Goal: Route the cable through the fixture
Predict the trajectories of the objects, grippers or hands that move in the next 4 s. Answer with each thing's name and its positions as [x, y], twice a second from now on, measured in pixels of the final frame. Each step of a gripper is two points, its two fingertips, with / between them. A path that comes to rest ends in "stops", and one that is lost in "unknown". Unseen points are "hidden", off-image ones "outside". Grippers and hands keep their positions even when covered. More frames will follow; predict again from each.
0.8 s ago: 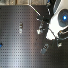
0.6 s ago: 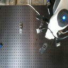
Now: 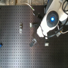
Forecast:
white cable with colored markers: [44, 22] [43, 22] [43, 21] [42, 21] [42, 21] [43, 21] stops
robot's right gripper: [44, 26]/[45, 26] [42, 25]/[42, 25] [41, 25]/[41, 24] [39, 24]/[39, 24] [39, 24]/[40, 23] [40, 22]/[41, 22] [40, 22]/[41, 21] [40, 21]/[40, 21] [41, 21]/[41, 21]

